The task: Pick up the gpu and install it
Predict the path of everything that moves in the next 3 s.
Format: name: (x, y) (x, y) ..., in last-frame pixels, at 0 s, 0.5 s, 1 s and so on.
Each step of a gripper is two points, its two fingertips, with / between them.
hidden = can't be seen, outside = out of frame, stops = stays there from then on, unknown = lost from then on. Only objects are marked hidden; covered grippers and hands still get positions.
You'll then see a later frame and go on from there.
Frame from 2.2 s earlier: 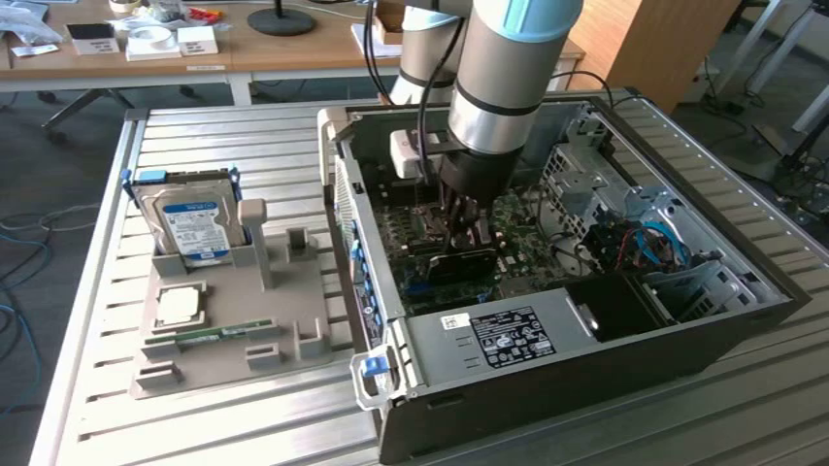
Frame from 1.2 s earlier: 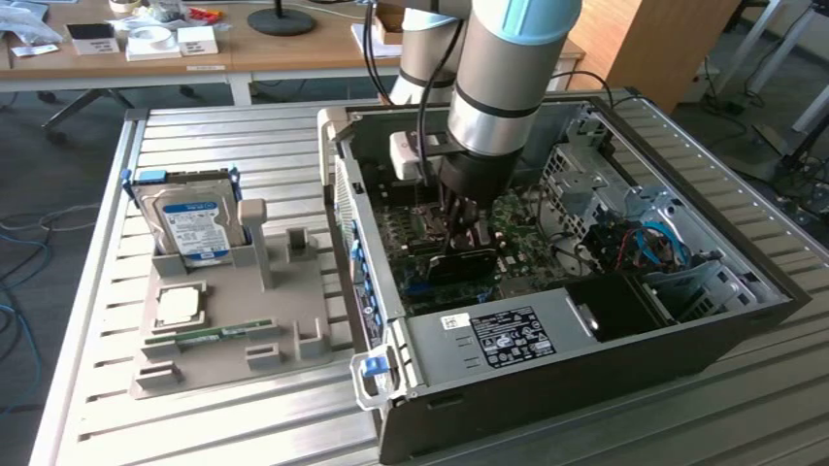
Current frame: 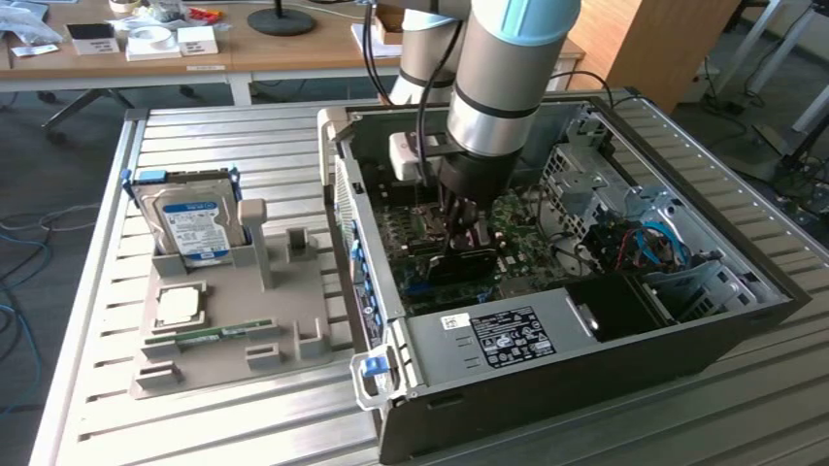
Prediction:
gripper: (451, 251)/(451, 252) (450, 252)/(450, 252) (450, 252)/(450, 252) (450, 251)/(450, 251) (452, 245)/(452, 245) (454, 236)/(454, 237) (456, 228)/(456, 228)

